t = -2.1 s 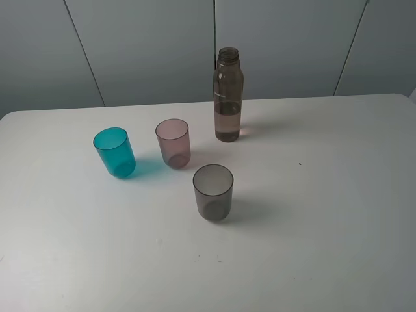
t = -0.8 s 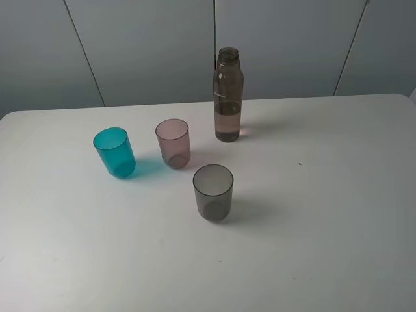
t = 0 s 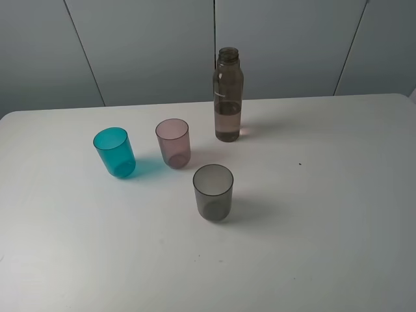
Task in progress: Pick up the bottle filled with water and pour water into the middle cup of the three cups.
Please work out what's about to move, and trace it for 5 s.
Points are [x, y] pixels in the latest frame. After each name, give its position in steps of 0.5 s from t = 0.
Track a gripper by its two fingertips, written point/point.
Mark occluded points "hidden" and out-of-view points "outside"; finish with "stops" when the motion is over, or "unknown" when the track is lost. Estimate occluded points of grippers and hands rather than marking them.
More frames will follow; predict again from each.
black robot gripper: outside outside outside [280, 82]/[282, 71] [255, 103]/[257, 89] [230, 124]/[233, 108] [220, 125]/[229, 110] [212, 124]/[228, 109] [205, 118]/[232, 105] [205, 116]/[234, 105] [205, 115]/[237, 105]

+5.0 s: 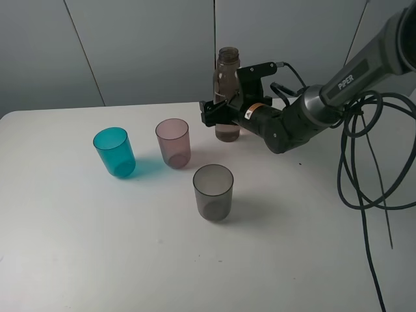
brown translucent water bottle: [228, 96] [227, 95] [223, 92] [219, 90] [217, 92] [217, 93] [218, 96] [218, 95] [218, 93] stops
black robot gripper: [205, 115]/[237, 105] [209, 113]/[239, 105] [209, 111]/[237, 101] [208, 109]/[235, 97] [216, 109]/[231, 87] [223, 108]/[228, 80] [228, 108]/[224, 79] [229, 106]/[222, 78] [229, 104]/[222, 77] [231, 102]/[221, 76] [232, 101]/[220, 75]

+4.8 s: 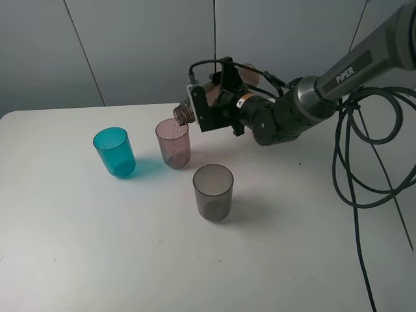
brown translucent water bottle: [219, 91] [219, 91] [219, 88] [218, 83] [214, 79] [208, 74] [201, 67] [198, 61] [198, 75] [228, 60] [262, 75]
black robot gripper: [231, 101]/[220, 75] [232, 100]/[219, 75] [232, 97]/[218, 72] [232, 90]/[216, 67] [229, 85]/[211, 63] [223, 79]/[203, 59] [217, 70]/[194, 53] [213, 64]/[189, 48] [212, 84]/[200, 60] [220, 80]/[242, 66] [247, 91]/[275, 84]

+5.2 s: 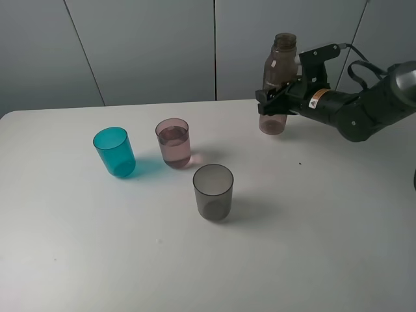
brown translucent water bottle: [278, 84] [278, 94] stops
black robot gripper: [261, 97]/[290, 94] [261, 107]/[290, 100] [265, 111]/[300, 106] [283, 117]/[316, 109] outside outside outside outside outside outside outside

